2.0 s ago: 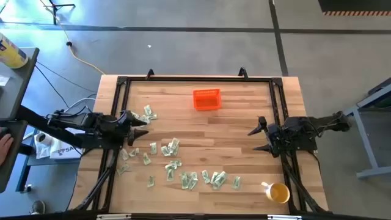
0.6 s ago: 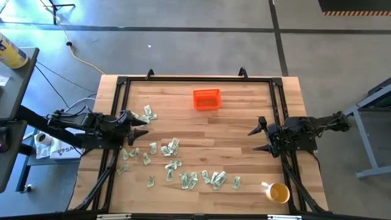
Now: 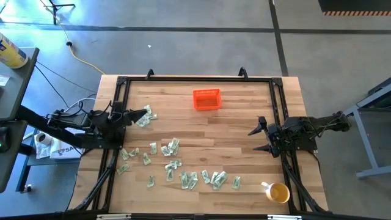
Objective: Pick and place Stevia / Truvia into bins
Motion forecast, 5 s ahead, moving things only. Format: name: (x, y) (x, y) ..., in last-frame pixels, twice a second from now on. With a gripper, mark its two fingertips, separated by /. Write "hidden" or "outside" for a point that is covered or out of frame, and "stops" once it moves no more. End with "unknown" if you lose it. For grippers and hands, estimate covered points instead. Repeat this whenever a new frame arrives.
robot's left gripper: (146, 109)/(147, 110) (146, 108)/(144, 104) (149, 120)/(149, 117) (150, 129)/(149, 131) (150, 131)/(149, 132) (149, 133)/(148, 134) (149, 133)/(149, 135) (149, 132)/(149, 133) (149, 131)/(149, 132) (149, 127)/(150, 128) (149, 126)/(150, 127)
robot's right gripper: (253, 149)/(248, 136) (249, 116)/(253, 109) (268, 95)/(263, 95) (239, 111)/(239, 112) (233, 173)/(240, 163) (239, 186)/(237, 172) (240, 184)/(237, 176) (239, 177)/(239, 176) (222, 116)/(222, 116) (212, 96)/(212, 95) (208, 105)/(211, 104)

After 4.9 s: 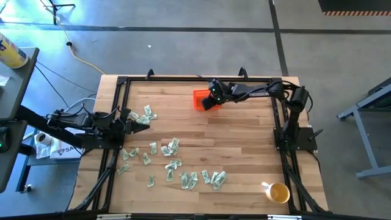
orange plastic basket: (206, 100) (208, 111) (207, 119) stops
robot's right gripper: (208, 103)/(210, 101) (207, 120)/(210, 118) (213, 140)/(214, 136) (224, 179)/(223, 172) (223, 183)/(221, 172) (224, 184)/(222, 177) (224, 183)/(223, 178) (224, 181)/(224, 180) (218, 187)/(217, 176) (220, 184)/(219, 175) (221, 183)/(221, 179)

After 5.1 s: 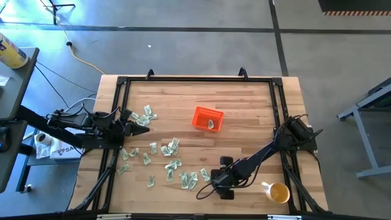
green sweetener packet: (148, 110) (148, 110) (148, 110) (148, 110) (148, 110) (148, 110) (148, 110) hidden hidden (190, 109) (204, 121)
robot's left gripper: (149, 129)/(149, 130) (149, 129)/(150, 130) (149, 130)/(149, 130) (149, 125)/(150, 127) (140, 121)/(148, 125) (143, 105)/(152, 106) (144, 107)/(152, 109) (144, 110)/(149, 112) (156, 101)/(157, 101) (192, 111)/(193, 112) (195, 114)/(198, 120)
robot's right gripper: (221, 183)/(221, 179) (222, 179)/(222, 178) (212, 138)/(213, 138) (207, 119)/(209, 117) (211, 125)/(217, 116) (212, 122)/(220, 114) (208, 121)/(217, 113) (209, 121)/(217, 113) (210, 120)/(218, 111) (227, 138)/(236, 128) (233, 155)/(240, 143)

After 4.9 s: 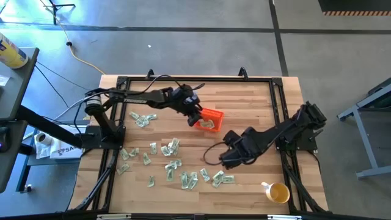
robot's left gripper: (200, 113)/(202, 118) (175, 119)/(178, 126) (170, 113)/(173, 119) (172, 111)/(175, 117) (178, 109)/(181, 115) (152, 108)/(156, 114) (143, 112)/(148, 117) (147, 115)/(152, 120) (150, 115)/(154, 120) (152, 116)/(153, 118) (170, 112)/(170, 112)
robot's right gripper: (232, 151)/(241, 140) (233, 182)/(235, 169) (228, 187)/(229, 176) (235, 179)/(235, 178) (227, 150)/(227, 150) (215, 122)/(215, 121) (209, 126)/(215, 118) (208, 131)/(215, 121) (208, 131)/(215, 121) (208, 131)/(215, 121) (212, 121)/(220, 111)

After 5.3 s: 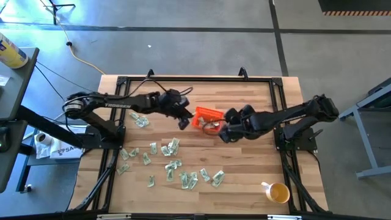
green sweetener packet: (192, 115) hidden (205, 119) stops
green sweetener packet: (134, 116) (134, 116) (134, 116) (134, 116) (134, 116) (134, 116) (134, 116) (135, 115) (136, 113) (148, 108) (178, 101)
robot's left gripper: (194, 116)/(194, 117) (201, 115)/(204, 121) (161, 108)/(167, 114) (136, 113)/(144, 115) (130, 115)/(137, 110) (130, 121)/(135, 115) (135, 116)/(139, 109) (131, 116)/(135, 110) (131, 115)/(132, 112) (146, 101)/(147, 100) (181, 99)/(182, 99)
robot's right gripper: (224, 125)/(233, 116) (224, 129)/(233, 120) (223, 123)/(233, 115) (216, 121)/(225, 113) (214, 110)/(224, 105) (214, 104)/(225, 101) (214, 103)/(225, 100) (215, 102)/(226, 98) (215, 102)/(226, 98) (215, 104)/(225, 98) (218, 131)/(224, 120)

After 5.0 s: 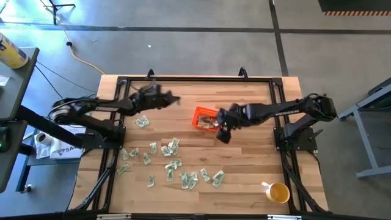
green sweetener packet: (178, 101) (206, 118) stops
green sweetener packet: (218, 181) (218, 181) (218, 181) (218, 181) (214, 164) (209, 148) (206, 135) (204, 139) (206, 151) (207, 161) (208, 162)
green sweetener packet: (218, 176) (218, 176) (218, 176) hidden hidden hidden (206, 134) (204, 137) (206, 149) (207, 159) (207, 160)
robot's left gripper: (181, 99)/(182, 99) (201, 114)/(203, 117) (187, 113)/(190, 121) (180, 120)/(182, 126) (177, 122)/(179, 128) (173, 123)/(176, 128) (170, 121)/(173, 126) (169, 116)/(173, 122) stops
robot's right gripper: (218, 131)/(224, 120) (223, 155)/(230, 146) (221, 175)/(220, 162) (221, 182)/(219, 173) (218, 181)/(217, 174) (217, 173)/(217, 173) (210, 124)/(210, 124) (207, 146)/(207, 146) (210, 161)/(212, 157) (216, 164)/(217, 160) (217, 164)/(217, 164)

